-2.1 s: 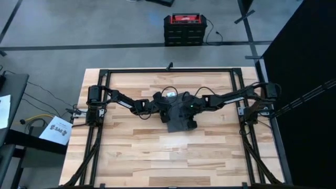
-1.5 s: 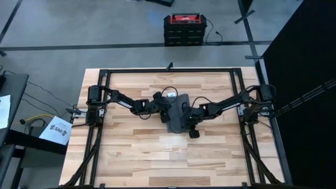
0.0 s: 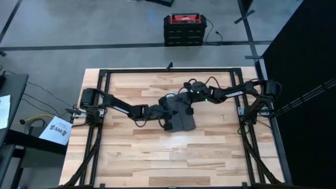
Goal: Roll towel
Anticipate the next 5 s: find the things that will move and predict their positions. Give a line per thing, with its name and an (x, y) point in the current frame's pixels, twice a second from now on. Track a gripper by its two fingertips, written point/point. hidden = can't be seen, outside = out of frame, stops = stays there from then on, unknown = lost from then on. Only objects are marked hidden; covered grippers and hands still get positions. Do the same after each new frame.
dark grey towel: (179, 113) (179, 113) (178, 116) (177, 122) (177, 122) (177, 122) (177, 121) (177, 121) (177, 121) (176, 121) (173, 118)
left gripper: (175, 116)/(174, 110) (177, 125)/(176, 123) (172, 125)/(172, 122) (168, 116)/(168, 113) (177, 109)/(177, 105) (180, 108)/(179, 105) stops
right gripper: (177, 102)/(177, 99) (177, 107)/(177, 104) (178, 111)/(178, 108) (181, 112)/(181, 108) (182, 109)/(182, 106) (184, 113)/(184, 110) (185, 116)/(185, 112) (186, 112)/(186, 109) (187, 111)/(187, 108) (186, 114)/(185, 111) (185, 116)/(185, 113)

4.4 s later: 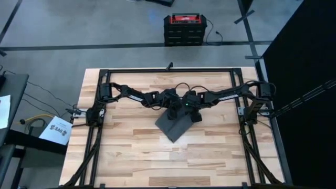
left gripper: (178, 107)/(178, 104) (178, 106)/(178, 103) (175, 105)/(175, 102) (168, 110)/(168, 107) (164, 113)/(164, 110) (161, 114)/(161, 111) (162, 116)/(162, 113) (164, 120)/(164, 116) stops
right gripper: (186, 113)/(185, 110) (185, 115)/(185, 112) (182, 113)/(182, 109) (174, 116)/(173, 113) (168, 122)/(167, 120) (170, 125)/(168, 122) (171, 126)/(169, 123) (172, 126)/(170, 123) (173, 126)/(172, 124) (176, 128)/(174, 126) (178, 130)/(176, 128)

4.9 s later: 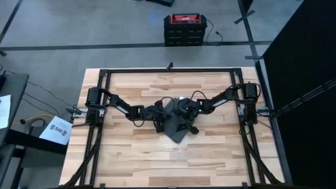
dark grey towel: (176, 120) (176, 120) (176, 120) (175, 120) (176, 119) (176, 118) (177, 118) (177, 118) (176, 115) stops
left gripper: (164, 121)/(164, 118) (169, 126)/(169, 123) (174, 131)/(174, 127) (179, 135)/(180, 132) (180, 134)/(181, 131) (180, 132)/(181, 130) (180, 127)/(180, 125) (179, 125)/(179, 122) (180, 130)/(181, 128) (183, 129)/(183, 127) (184, 125)/(184, 122)
right gripper: (178, 130)/(176, 128) (178, 130)/(176, 128) (178, 130)/(176, 127) (178, 130)/(176, 127) (180, 128)/(178, 125) (182, 126)/(180, 124) (183, 125)/(181, 123) (183, 125)/(181, 123) (181, 122)/(180, 120) stops

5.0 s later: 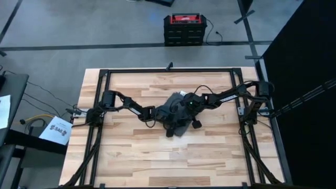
dark grey towel: (177, 114) (179, 114) (181, 113) stops
right gripper: (182, 122)/(180, 120) (186, 117)/(185, 115) (190, 117)/(188, 115) (192, 113)/(191, 110) (191, 108)/(191, 105) (192, 108)/(191, 105) (194, 110)/(193, 107) (198, 109)/(197, 107) (199, 107)/(198, 104) (196, 107)/(196, 104) (199, 102)/(198, 99)

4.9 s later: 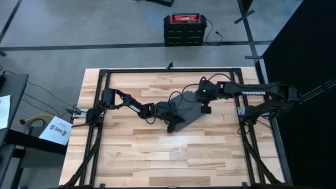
left gripper: (184, 121)/(184, 119) (186, 112)/(186, 109) (188, 105)/(188, 102) (189, 102)/(188, 100) (189, 102)/(189, 100) (190, 102)/(189, 100) (190, 102)/(189, 100) (189, 101)/(188, 98) (185, 96)/(185, 93) (180, 118)/(180, 115) (181, 118)/(181, 116)
right gripper: (199, 101)/(198, 98) (197, 105)/(196, 101) (194, 108)/(194, 104) (193, 110)/(193, 107) (194, 113)/(194, 110) (195, 115)/(195, 112) (196, 116)/(196, 113) (192, 118)/(192, 114) stops

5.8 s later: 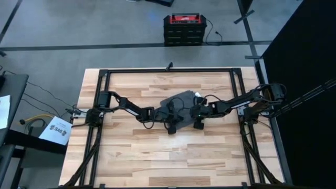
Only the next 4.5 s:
dark grey towel: (181, 111) (183, 111) (184, 111) (185, 111) (186, 111) (186, 111) (186, 111) (184, 114) (182, 117) (180, 122)
left gripper: (183, 120)/(183, 118) (184, 120)/(184, 118) (185, 120)/(185, 118) (185, 120)/(185, 118) (184, 120)/(184, 118) (184, 120)/(184, 117) (183, 119)/(183, 116) (179, 116)/(178, 113) (172, 120)/(171, 116) (165, 131)/(163, 126)
right gripper: (193, 118)/(193, 114) (193, 115)/(193, 112) (196, 117)/(196, 113) (202, 115)/(202, 112) (205, 116)/(206, 111) (195, 122)/(200, 110) (187, 120)/(200, 107) (187, 121)/(197, 106) (187, 124)/(193, 106) (187, 127)/(188, 108)

